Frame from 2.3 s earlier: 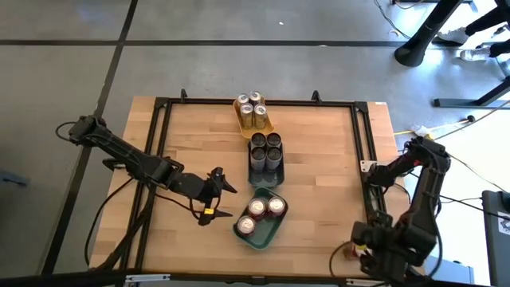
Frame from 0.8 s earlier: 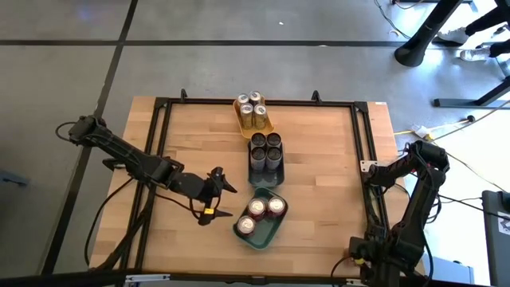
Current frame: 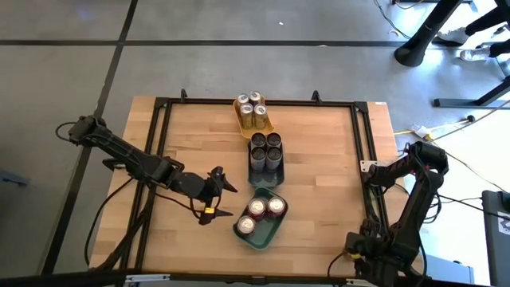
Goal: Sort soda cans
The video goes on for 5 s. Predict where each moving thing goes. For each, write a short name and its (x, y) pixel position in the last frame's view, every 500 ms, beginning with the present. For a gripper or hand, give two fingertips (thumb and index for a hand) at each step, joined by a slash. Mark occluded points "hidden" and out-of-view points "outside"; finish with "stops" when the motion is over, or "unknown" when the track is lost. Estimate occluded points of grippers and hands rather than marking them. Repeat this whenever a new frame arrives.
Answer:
red soda can: (351, 252) (351, 252) (350, 251) (349, 249) (321, 239) (281, 220) (264, 212) (262, 213) (263, 217) (268, 225) (270, 224)
robot's left gripper: (237, 192)/(233, 214) (237, 192)/(233, 214) (238, 191)/(234, 212) (238, 191)/(234, 212) (241, 191)/(237, 213) (250, 196)/(245, 219) (253, 199)/(248, 219) (254, 201)/(250, 220) (256, 201)/(252, 220) (250, 199)/(246, 218) (243, 197)/(240, 215)
robot's right gripper: (354, 262)/(357, 241) (348, 253)/(355, 234) (353, 258)/(359, 238) (358, 257)/(362, 241) (322, 247)/(328, 232) (278, 227)/(282, 208) (263, 224)/(266, 204) (259, 222)/(262, 202) (250, 216)/(254, 196) (260, 228)/(263, 208) (263, 237)/(266, 219)

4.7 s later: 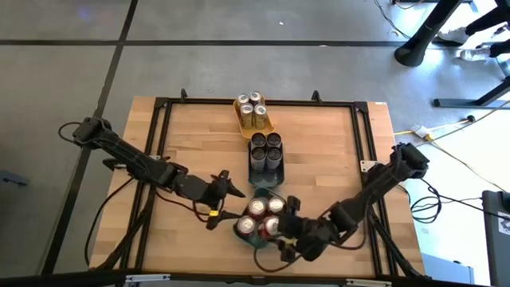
red soda can: (270, 228) (269, 221) (272, 219) (271, 220) (271, 220) (272, 220) (275, 218) (277, 219) stops
red soda can: (246, 226) (246, 226) (249, 226) (249, 227) (249, 227) (251, 228) (258, 230) (260, 230) stops
green tray: (261, 218) (261, 218) (262, 216) (262, 216) (262, 216) (263, 216) (269, 215) stops
robot's left gripper: (245, 197)/(242, 216) (243, 197)/(240, 215) (243, 197)/(240, 216) (243, 197)/(240, 216) (243, 197)/(240, 216) (243, 197)/(240, 216) (243, 197)/(240, 216) (243, 197)/(240, 216) (243, 197)/(240, 215) (232, 163)/(238, 177) (224, 122)/(236, 128)
robot's right gripper: (265, 236)/(268, 217) (264, 230)/(269, 213) (266, 223)/(271, 207) (267, 228)/(270, 211) (266, 230)/(269, 213) (265, 227)/(269, 210) (269, 224)/(276, 210) (270, 223)/(278, 208) (279, 233)/(284, 212) (289, 209)/(298, 189) (300, 164)/(316, 151)

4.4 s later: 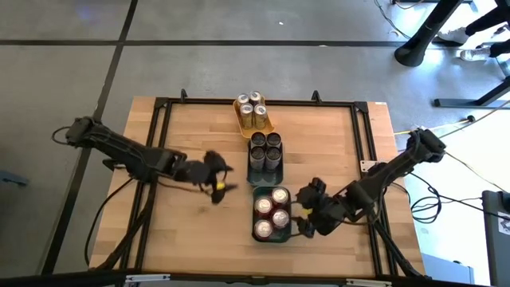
yellow tray: (253, 118) (253, 118) (253, 118) (253, 118) (251, 120) (250, 120) (249, 120) (246, 120) (240, 122) (234, 124) (224, 124)
slim silver-gold can: (244, 106) (244, 106) (244, 106) (244, 106) (243, 106) (243, 106) (242, 106) (241, 105) (236, 106) (231, 108) (223, 107)
slim silver-gold can: (255, 104) (255, 104) (255, 104) (255, 105) (254, 106) (255, 106) (254, 106) (253, 107) (248, 108) (242, 110) (233, 111)
slim silver-gold can: (247, 116) (247, 116) (247, 116) (246, 117) (244, 117) (244, 116) (242, 116) (239, 116) (234, 117) (229, 118) (220, 118)
slim silver-gold can: (260, 117) (260, 117) (260, 117) (259, 118) (257, 119) (256, 120) (254, 120) (251, 120) (245, 121) (240, 123) (232, 126)
robot's left gripper: (235, 174)/(239, 191) (225, 129)/(236, 137) (228, 111)/(240, 114) (230, 120)/(242, 121) (224, 119)/(237, 121) (227, 118)/(237, 119) (231, 118)/(234, 118) (231, 117)/(231, 117) (228, 119)/(228, 119) (220, 119)/(220, 119) (209, 117)/(210, 117)
robot's right gripper: (288, 218)/(295, 198) (297, 170)/(313, 156) (305, 155)/(321, 145) (299, 158)/(314, 147) (295, 159)/(310, 147) stops

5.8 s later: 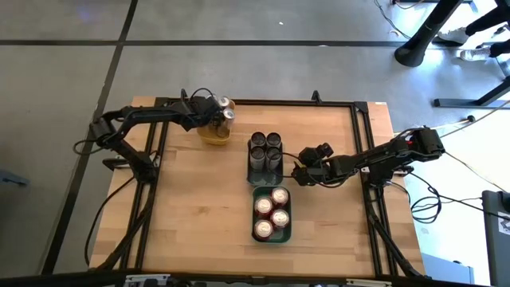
robot's left gripper: (200, 117)/(201, 117) (197, 117)/(203, 118) (203, 113)/(209, 116) (213, 150)/(216, 157) (216, 156)/(217, 157) (218, 146)/(218, 146) (219, 139)/(219, 139) (221, 139)/(221, 140) (228, 155)/(228, 155) (230, 174)/(230, 174) (229, 173)/(229, 173)
robot's right gripper: (295, 161)/(309, 149) (295, 161)/(309, 149) (294, 161)/(308, 149) (293, 163)/(307, 150) (290, 163)/(303, 150) (290, 162)/(303, 149) (290, 162)/(303, 149) (290, 163)/(303, 149) (288, 170)/(297, 152) (285, 185)/(289, 165) (280, 185)/(284, 166)

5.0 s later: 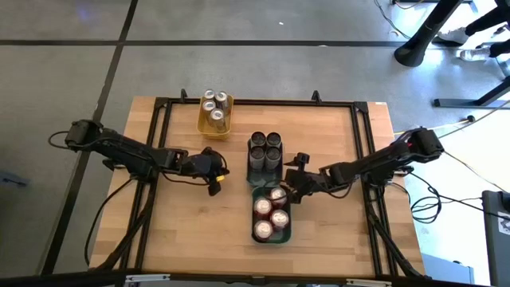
dark gray tray: (265, 164) (263, 163) (261, 161) (262, 159) (265, 151) (267, 143) (264, 136) (257, 130) (252, 125) stops
gray can with black top: (258, 146) (257, 144) (256, 142) (256, 140) (261, 131) (265, 122) (262, 116) (254, 110) (247, 106) (243, 105) (241, 104)
gray can with black top: (273, 146) (272, 145) (271, 144) (271, 142) (275, 134) (279, 127) (275, 120) (268, 113) (261, 107) (257, 106) (256, 104)
gray can with black top: (257, 159) (255, 157) (253, 155) (254, 153) (257, 144) (260, 134) (256, 127) (249, 121) (244, 117) stops
gray can with black top: (273, 159) (271, 158) (269, 157) (270, 156) (272, 147) (274, 138) (270, 131) (263, 124) (259, 119) (257, 117) (256, 116)
human hand: outside outside outside outside outside outside outside (296, 277)/(311, 268) (293, 273)/(308, 263) (289, 268)/(304, 257) (292, 269)/(308, 258)
robot's left gripper: (229, 173)/(229, 173) (229, 171)/(229, 171) (232, 180)/(232, 180) (248, 188)/(248, 188) (255, 172)/(255, 172) (254, 160)/(254, 160) stops
robot's right gripper: (280, 185)/(284, 166) (279, 168)/(285, 150) (279, 168)/(284, 149) (278, 169)/(284, 150) (285, 160)/(292, 142) (281, 154)/(288, 138) (279, 140)/(287, 125) (270, 129)/(278, 114) (271, 114)/(280, 100) (267, 112)/(276, 98) (268, 106)/(279, 92)

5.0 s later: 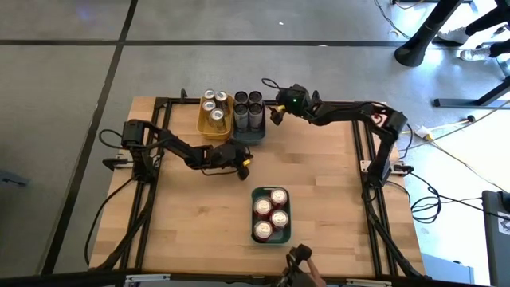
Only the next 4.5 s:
robot's left gripper: (253, 158)/(253, 158) (250, 146)/(250, 146) (249, 144)/(249, 144) (241, 154)/(241, 154) (191, 141)/(191, 141) (184, 129)/(184, 129) (191, 126)/(191, 126) (195, 129)/(195, 129) (201, 131)/(201, 131) (200, 134)/(200, 134)
robot's right gripper: (268, 106)/(279, 92) (272, 118)/(281, 102) (268, 144)/(275, 127) (276, 159)/(281, 140) (276, 165)/(282, 148) (275, 165)/(281, 147) (275, 165)/(282, 147) (275, 165)/(281, 147) (275, 165)/(281, 147) (286, 170)/(291, 151)

